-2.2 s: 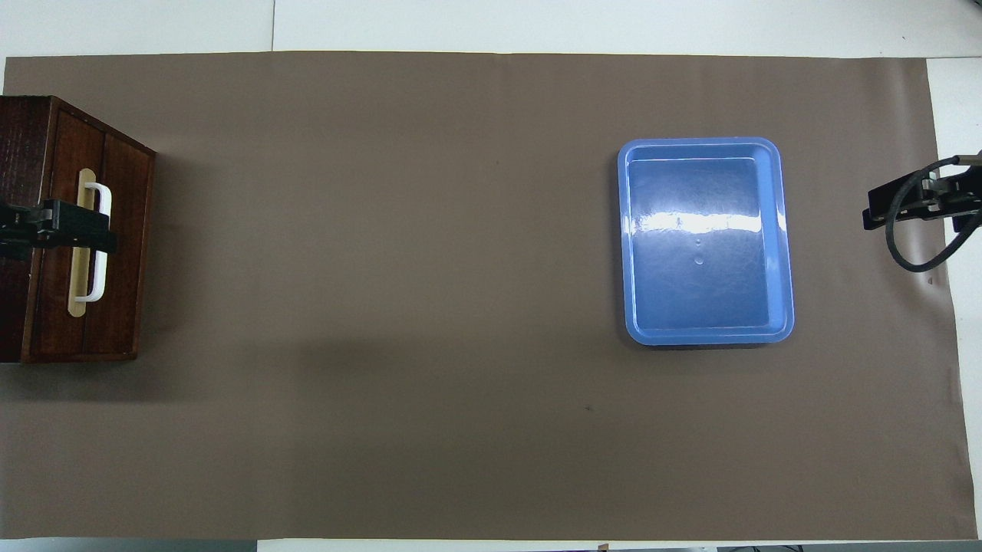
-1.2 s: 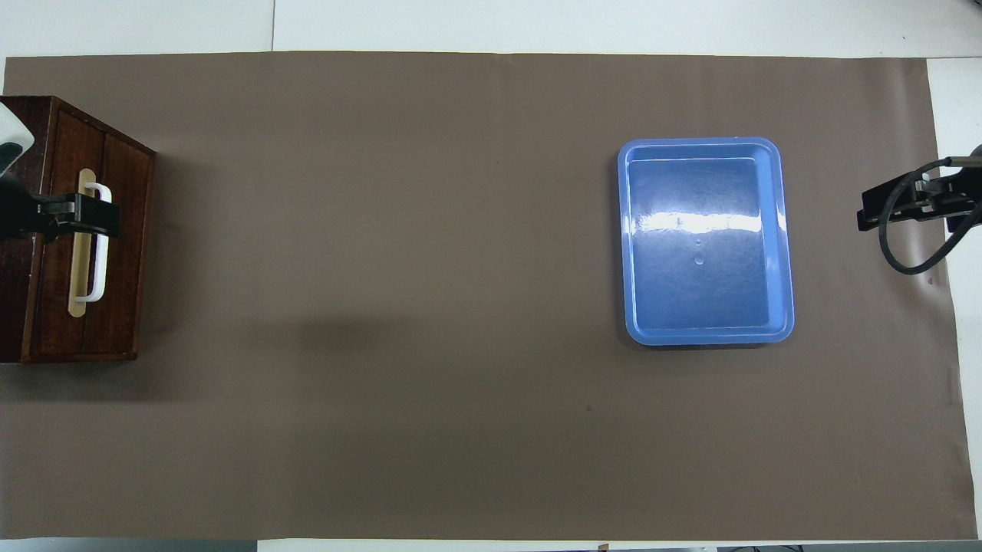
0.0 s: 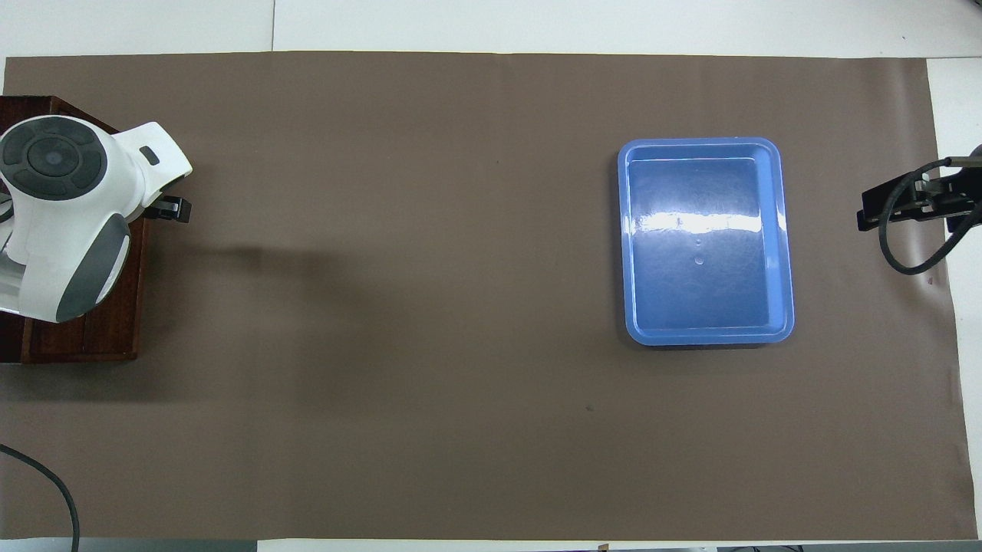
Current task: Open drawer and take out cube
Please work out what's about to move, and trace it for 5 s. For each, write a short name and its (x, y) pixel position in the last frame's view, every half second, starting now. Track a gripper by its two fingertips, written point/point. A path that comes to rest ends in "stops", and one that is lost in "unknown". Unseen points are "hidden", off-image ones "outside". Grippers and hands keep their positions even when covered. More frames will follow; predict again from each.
wooden drawer with white handle: (43, 235) (44, 235) (64, 235) (106, 236) (123, 236) stops
robot's left gripper: (164, 212)/(91, 200) (164, 222)/(93, 211) (206, 210)/(138, 205) (268, 209)/(203, 209) (278, 203)/(213, 206) (230, 138)/(165, 170) (87, 152)/(53, 215) (104, 190)/(93, 255) (117, 207)/(114, 269) (118, 218)/(118, 267) (106, 208)/(107, 245)
robot's right gripper: (949, 222)/(865, 221) (949, 222)/(865, 221) (949, 222)/(865, 221) (949, 222)/(865, 221) (949, 222)/(865, 221) (949, 222)/(865, 221) (953, 221)/(869, 220) (953, 215)/(869, 215) (961, 215)/(883, 196) (872, 244)/(830, 182) (793, 257)/(773, 190)

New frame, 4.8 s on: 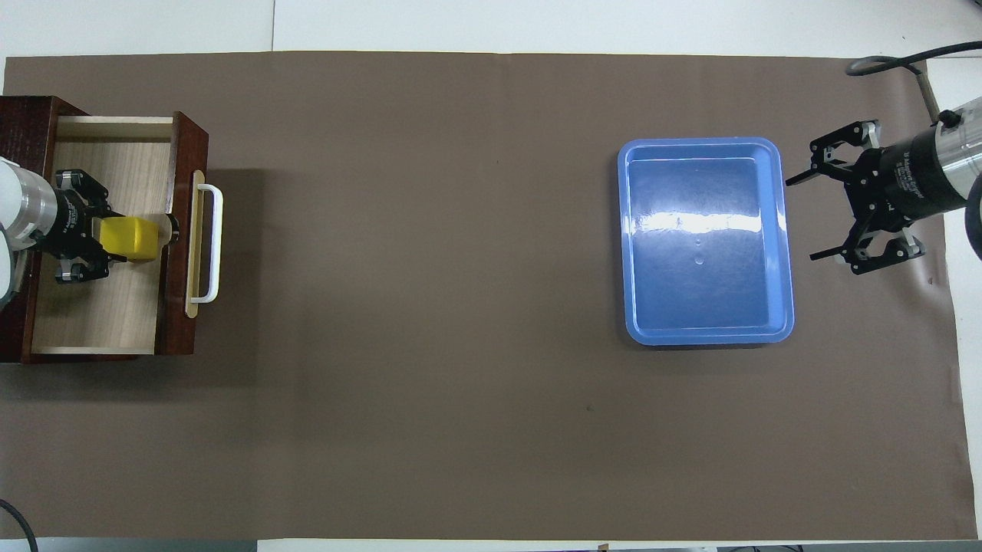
yellow cube: (129, 238) (130, 209) (185, 207) (326, 213) (407, 221) (438, 228) stops
robot's left gripper: (115, 218)/(116, 254) (104, 187)/(103, 227) (202, 191)/(207, 232) (321, 200)/(331, 239) (391, 206)/(402, 244) (417, 212)/(430, 251) stops
robot's right gripper: (813, 252)/(790, 185) (750, 248)/(736, 185) (670, 244)/(658, 181) (613, 245)/(602, 181) (586, 265)/(571, 201) (595, 266)/(579, 201) (577, 254)/(562, 190) (500, 243)/(485, 181) (479, 249)/(460, 186) (449, 264)/(429, 202) (445, 260)/(427, 201)

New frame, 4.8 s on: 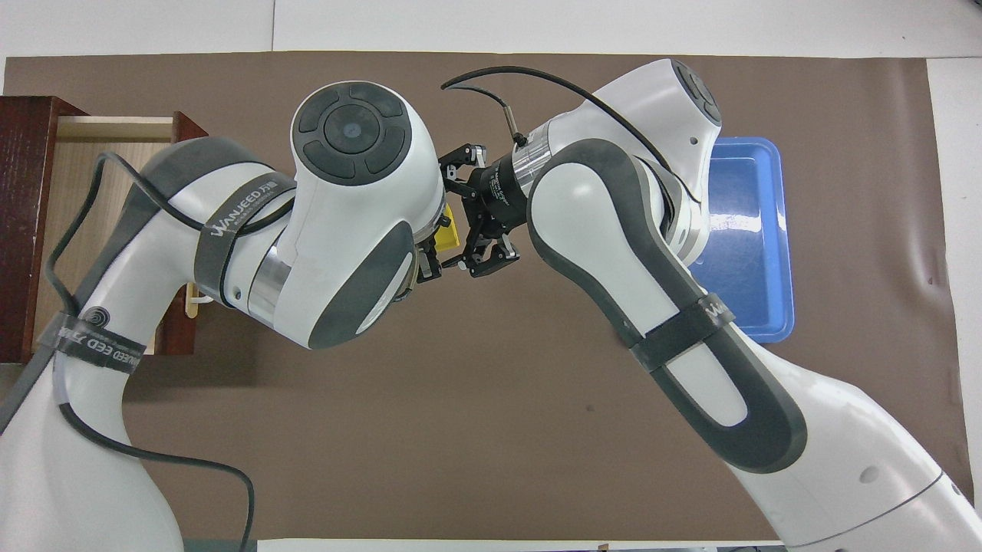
wooden drawer with white handle: (123, 236) (123, 236) (123, 236) (123, 236) (123, 236) (123, 236) (83, 235) (53, 234) (41, 234) stops
yellow cube: (436, 228) (436, 227) (436, 226) (434, 222) (486, 186) (577, 155) (670, 176) (699, 200) (708, 222) (711, 234) (705, 242)
robot's left gripper: (414, 212)/(426, 249) (414, 212)/(426, 249) (413, 210)/(426, 247) (401, 198)/(420, 253) (296, 187)/(312, 250) (214, 198)/(219, 259) (139, 193)/(137, 255) (57, 193)/(52, 257) (77, 186)/(50, 251) (85, 246)/(13, 291) (70, 283)/outside
robot's right gripper: (445, 261)/(426, 201) (445, 254)/(430, 203) (442, 246)/(432, 209) (441, 243)/(432, 205) (469, 221)/(461, 183) (617, 171)/(614, 135) (678, 195)/(678, 163) (699, 232)/(699, 202) (707, 249)/(706, 218) (705, 256)/(703, 225) (702, 260)/(699, 229)

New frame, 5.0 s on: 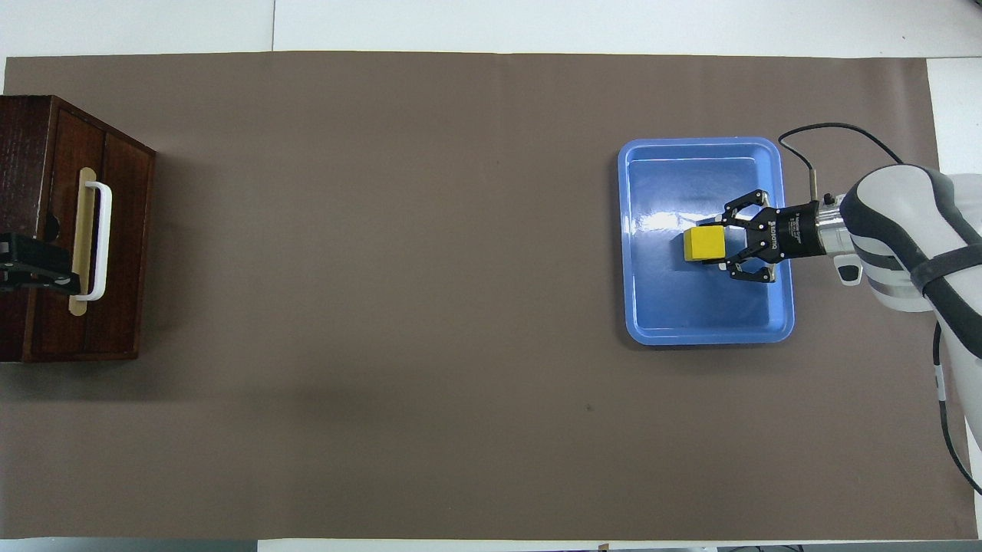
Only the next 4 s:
robot's left gripper: (69, 284)/outside (89, 292)/(5, 307) (87, 288)/(2, 304) (85, 287)/outside (93, 287)/(10, 302) (101, 280)/(19, 295) stops
robot's right gripper: (701, 260)/(699, 229) (708, 266)/(702, 212) (712, 258)/(697, 201) (792, 257)/(756, 195) (896, 267)/(814, 236) (931, 259)/(847, 269) (943, 265)/(859, 273) stops

